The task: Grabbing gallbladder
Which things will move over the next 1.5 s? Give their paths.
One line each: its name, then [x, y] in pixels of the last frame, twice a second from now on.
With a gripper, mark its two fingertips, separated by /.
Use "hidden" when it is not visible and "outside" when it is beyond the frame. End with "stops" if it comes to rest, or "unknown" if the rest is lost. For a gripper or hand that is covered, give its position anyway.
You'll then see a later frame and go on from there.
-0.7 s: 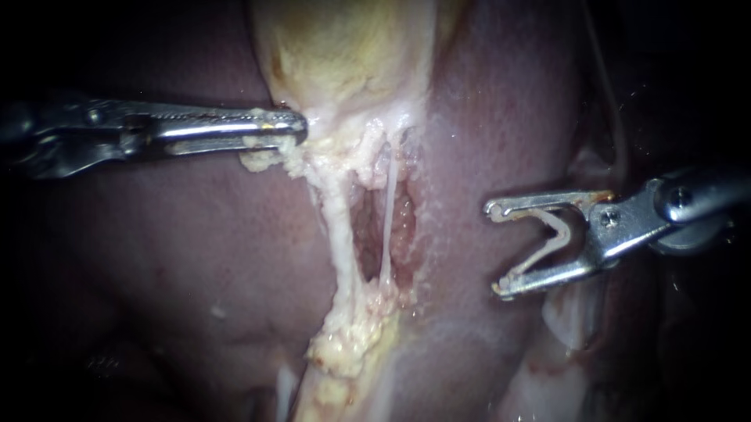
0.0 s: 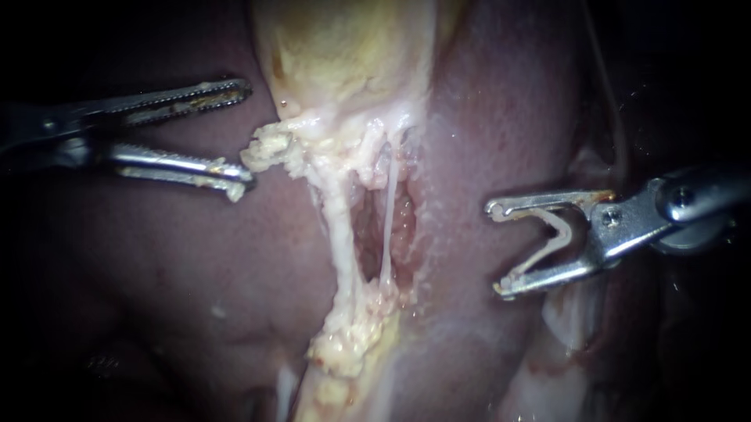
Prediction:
yellowish gallbladder: [346, 73] [349, 73] [339, 72] [325, 71]
left gripper: [248, 88]/[250, 182] [286, 105]/[292, 168] [270, 108]/[276, 148] [242, 109]/[245, 126]

